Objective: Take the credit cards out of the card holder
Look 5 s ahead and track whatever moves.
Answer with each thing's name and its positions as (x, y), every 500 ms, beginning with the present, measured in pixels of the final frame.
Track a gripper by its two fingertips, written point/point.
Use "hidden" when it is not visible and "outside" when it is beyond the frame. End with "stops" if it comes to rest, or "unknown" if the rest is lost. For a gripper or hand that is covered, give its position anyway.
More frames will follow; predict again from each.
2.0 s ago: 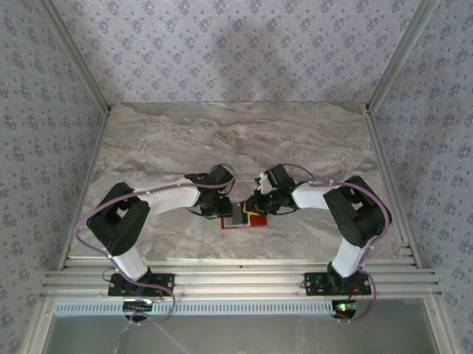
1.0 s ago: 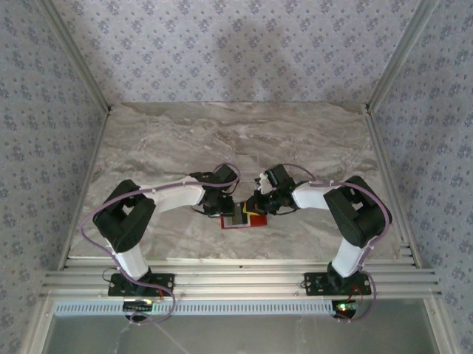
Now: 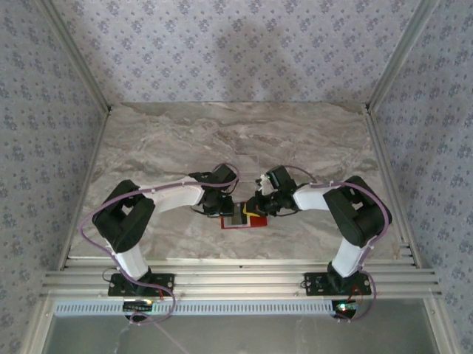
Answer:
black credit card: (240, 213) (251, 213) (252, 194) (251, 171) (248, 163) (247, 167) (245, 175) stops
robot's left gripper: (223, 215)/(229, 215) (223, 215)/(229, 215) (220, 213)/(227, 212) (206, 211)/(213, 210) (203, 210)/(210, 208) stops
robot's right gripper: (245, 211)/(246, 212) (256, 209)/(256, 209) (261, 195)/(262, 195) (256, 168)/(256, 168) (250, 160)/(250, 160) (247, 165)/(248, 164) (245, 173)/(245, 172) (245, 173)/(245, 167) (244, 175)/(244, 164) (244, 167)/(244, 159) (245, 166)/(245, 157)

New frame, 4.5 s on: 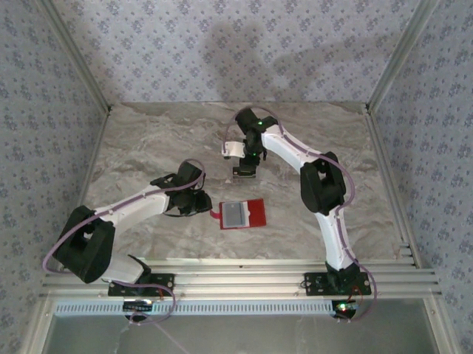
robot's left gripper: (202, 209)/(208, 207) (202, 209)/(208, 207) (202, 209)/(208, 207) (203, 204)/(209, 202) (201, 194)/(208, 192) (199, 188)/(208, 186) (198, 189)/(207, 186) (198, 189)/(207, 186) (199, 190)/(207, 187) (199, 190)/(208, 187) (206, 192)/(215, 189)
robot's right gripper: (244, 168)/(244, 159) (245, 165)/(245, 157) (243, 164)/(243, 155) (244, 159)/(250, 151) (239, 192)/(246, 191) (223, 208)/(231, 209) (221, 216)/(230, 216) (222, 217)/(232, 216) (231, 217)/(242, 216) (238, 216)/(250, 213) (248, 214)/(260, 212)

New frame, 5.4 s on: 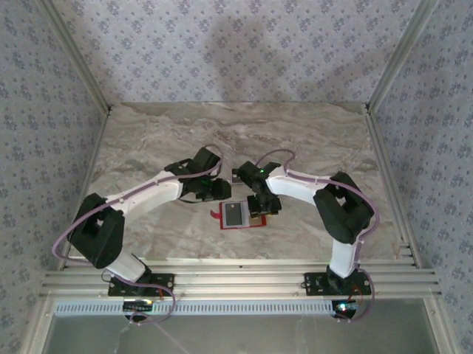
robot's left gripper: (218, 196)/(228, 195) (223, 209)/(232, 207) (225, 212)/(230, 211) (222, 217)/(225, 216) (222, 217)/(226, 216) (222, 217)/(226, 216) (221, 217)/(226, 216) (221, 217)/(226, 216) (226, 207)/(231, 206) (225, 212)/(230, 211) (224, 213)/(229, 212)
robot's right gripper: (257, 216)/(268, 215) (258, 219)/(267, 218) (254, 212)/(261, 212) (240, 209)/(243, 210) (238, 211)/(242, 212) (235, 211)/(240, 212) (237, 212)/(242, 213) (239, 210)/(244, 211) (246, 209)/(252, 210) (243, 209)/(249, 210) (243, 212)/(248, 214)

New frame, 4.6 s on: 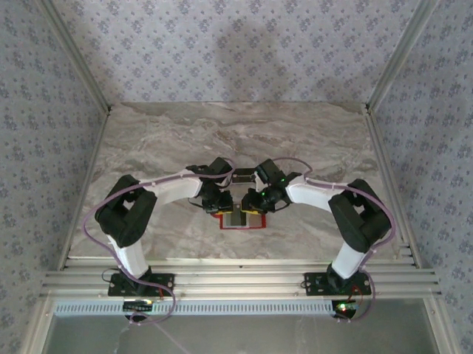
black credit card: (238, 215) (238, 215) (238, 215) (242, 214) (247, 213) (253, 210) (255, 197) (258, 183) (251, 172) (245, 169) (243, 171)
robot's left gripper: (224, 213)/(229, 212) (224, 213)/(229, 212) (224, 213)/(229, 212) (224, 213)/(229, 212) (224, 213)/(229, 212) (223, 214)/(229, 213) (220, 211)/(226, 210) (209, 212)/(215, 211) (205, 211)/(211, 209) (201, 210)/(207, 209) (200, 212)/(206, 210)
robot's right gripper: (243, 209)/(248, 211) (243, 213)/(247, 214) (242, 212)/(245, 214) (246, 212)/(248, 213) (253, 211)/(254, 211) (257, 207)/(257, 207) (256, 197)/(257, 196) (259, 180)/(259, 180) (250, 164)/(250, 164) (245, 165)/(245, 164) (244, 171)/(244, 170)

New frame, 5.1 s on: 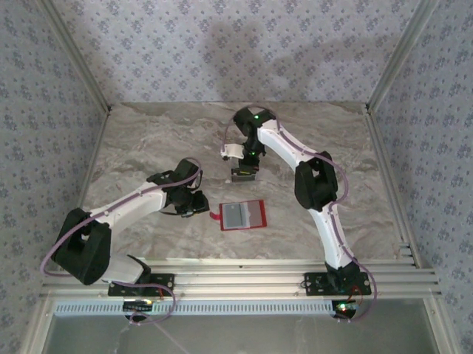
robot's left gripper: (200, 212)/(206, 210) (200, 212)/(206, 210) (202, 209)/(208, 207) (210, 208)/(216, 206) (205, 200)/(210, 198) (191, 202)/(197, 200) (191, 205)/(197, 203) (192, 205)/(197, 203) (195, 202)/(200, 199) (197, 200)/(202, 198) (200, 201)/(206, 198)
robot's right gripper: (244, 172)/(244, 171) (243, 173)/(243, 169) (243, 167)/(244, 161) (253, 167)/(257, 163) (245, 188)/(251, 188) (228, 208)/(235, 208) (224, 217)/(232, 217) (228, 216)/(236, 216) (235, 216)/(245, 215) (237, 217)/(246, 215) (243, 216)/(245, 216)

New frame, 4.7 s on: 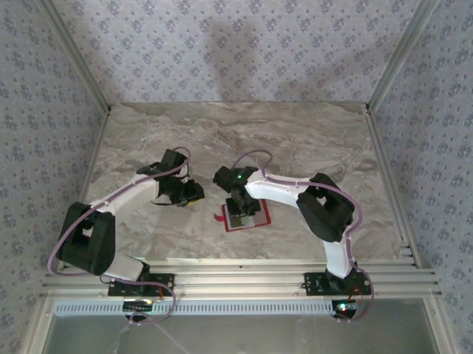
robot's left gripper: (197, 200)/(202, 198) (202, 201)/(208, 199) (211, 206)/(217, 204) (219, 210)/(225, 208) (222, 212)/(227, 210) (221, 215)/(227, 214) (220, 215)/(226, 214) (220, 213)/(226, 212) (220, 213)/(226, 212) (222, 212)/(228, 210) (224, 214)/(229, 213)
robot's right gripper: (240, 216)/(246, 215) (244, 215)/(244, 215) (237, 212)/(238, 212) (242, 212)/(243, 212) (242, 212)/(242, 212) (249, 214)/(252, 215) (262, 218)/(271, 219) (257, 214)/(268, 215) (262, 215)/(267, 215) (260, 210)/(267, 210) (249, 207)/(254, 208)

